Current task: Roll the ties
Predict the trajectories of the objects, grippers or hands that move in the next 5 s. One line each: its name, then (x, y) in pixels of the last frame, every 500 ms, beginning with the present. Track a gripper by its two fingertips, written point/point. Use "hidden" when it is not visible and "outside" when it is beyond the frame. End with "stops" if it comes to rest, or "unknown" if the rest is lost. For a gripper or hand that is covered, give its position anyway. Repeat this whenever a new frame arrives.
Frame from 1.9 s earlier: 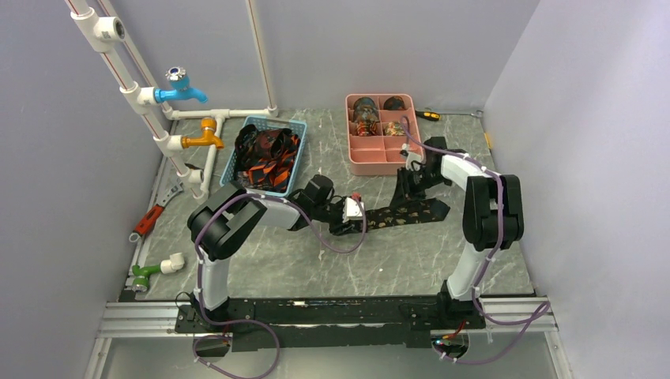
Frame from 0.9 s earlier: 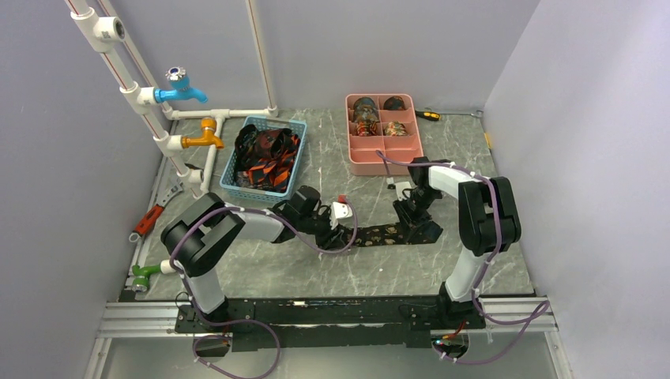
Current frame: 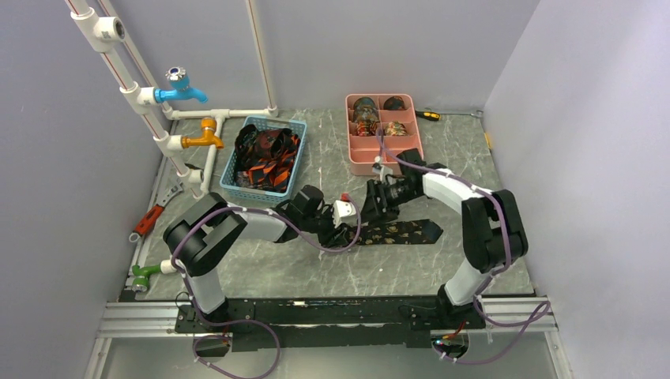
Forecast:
robot's left gripper: (345, 233)/(347, 243) (345, 233)/(348, 242) (345, 232)/(348, 242) (344, 225)/(347, 249) (350, 224)/(353, 245) (350, 233)/(351, 241) (351, 233)/(353, 241) (353, 232)/(354, 240) (353, 227)/(355, 245) (360, 226)/(361, 246) (359, 229)/(360, 239)
robot's right gripper: (358, 222)/(368, 224) (345, 229)/(353, 231) (349, 231)/(349, 231) (351, 232)/(352, 232) (357, 233)/(357, 233) (358, 230)/(365, 232) (354, 234)/(364, 236) (357, 232)/(364, 234) (362, 233)/(362, 233) (367, 233)/(367, 234) (367, 228)/(374, 231)

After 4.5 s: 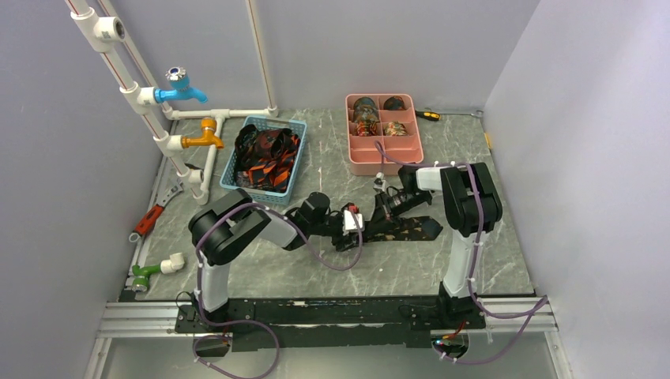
robot's left gripper: (363, 225)/(363, 245) (357, 229)/(358, 239) (357, 230)/(358, 239) (359, 226)/(361, 244) (371, 226)/(372, 236) (367, 226)/(369, 236) (367, 225)/(369, 236) (380, 216)/(381, 234) (379, 223)/(379, 233) (371, 230)/(372, 241) (371, 231)/(373, 241)
robot's right gripper: (367, 234)/(367, 234) (367, 226)/(376, 229) (355, 229)/(359, 230) (363, 230)/(363, 230) (372, 230)/(372, 230) (371, 221)/(381, 222) (370, 226)/(370, 227) (382, 227)/(382, 227) (382, 227)/(384, 228) (371, 223)/(378, 225) (372, 231)/(372, 231)

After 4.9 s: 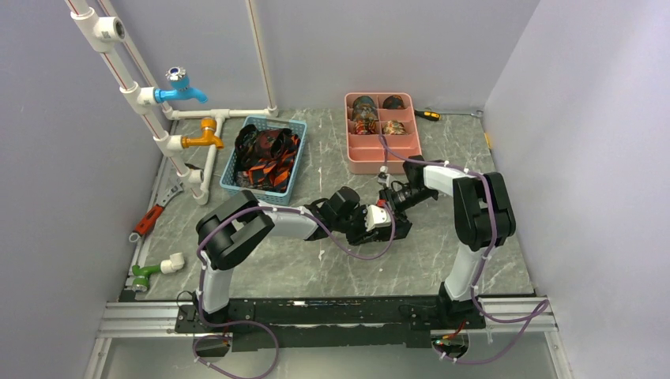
robot's left gripper: (371, 231)/(373, 241) (376, 228)/(377, 244) (386, 228)/(386, 242) (389, 228)/(389, 238) (388, 228)/(389, 238) (388, 228)/(389, 238) (388, 226)/(389, 243) (388, 225)/(390, 239) stops
robot's right gripper: (372, 231)/(372, 231) (378, 233)/(379, 233) (389, 234)/(390, 235) (391, 232)/(394, 233) (395, 215)/(407, 219) (388, 224)/(388, 225) (390, 226)/(390, 226) (393, 225)/(393, 225) (397, 220)/(406, 223) (400, 211)/(416, 222) (393, 220)/(401, 230)

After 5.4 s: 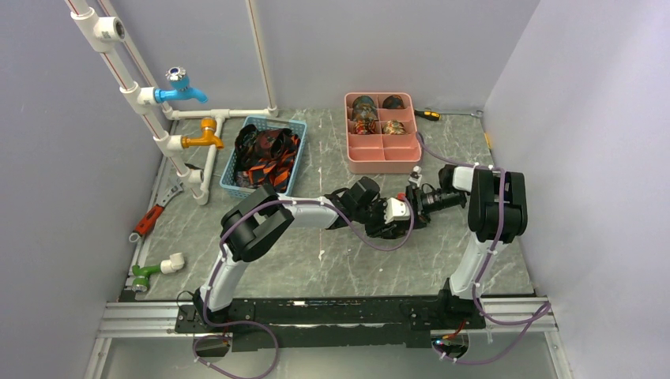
dark floral tie: (402, 223) (403, 220) (399, 220) (397, 215) (400, 184) (403, 153) (405, 137) (404, 139) stops
robot's left gripper: (390, 225)/(391, 234) (385, 218)/(387, 240) (376, 215)/(378, 242) (387, 221)/(389, 240) (350, 212)/(355, 240) (326, 217)/(334, 243) (315, 218)/(325, 243) (311, 216)/(322, 241) stops
robot's right gripper: (392, 224)/(397, 228) (395, 225)/(395, 225) (393, 225)/(393, 225) (387, 223)/(388, 224) (408, 193)/(409, 193) (421, 134)/(421, 133) (414, 132)/(414, 131) (410, 138)/(410, 136) (406, 142)/(406, 140) (405, 148)/(405, 145) (406, 150)/(404, 139)

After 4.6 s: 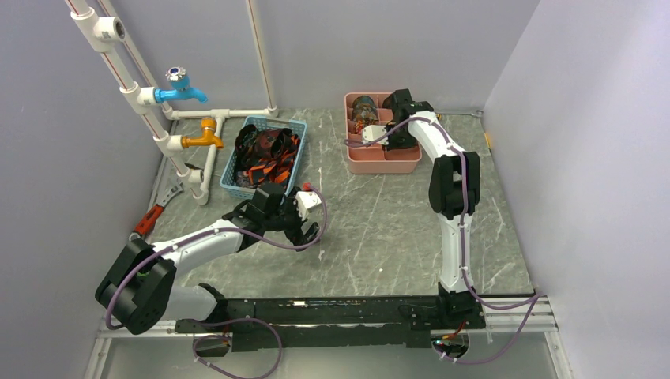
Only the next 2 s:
robot's left gripper: (308, 215)/(319, 239) (307, 218)/(319, 242) (308, 214)/(320, 238) (302, 177)/(318, 199) (257, 176)/(279, 194)
robot's right gripper: (405, 149)/(405, 144) (406, 150)/(405, 137) (408, 147)/(406, 131) (409, 133)/(421, 104) (417, 171)/(442, 154)

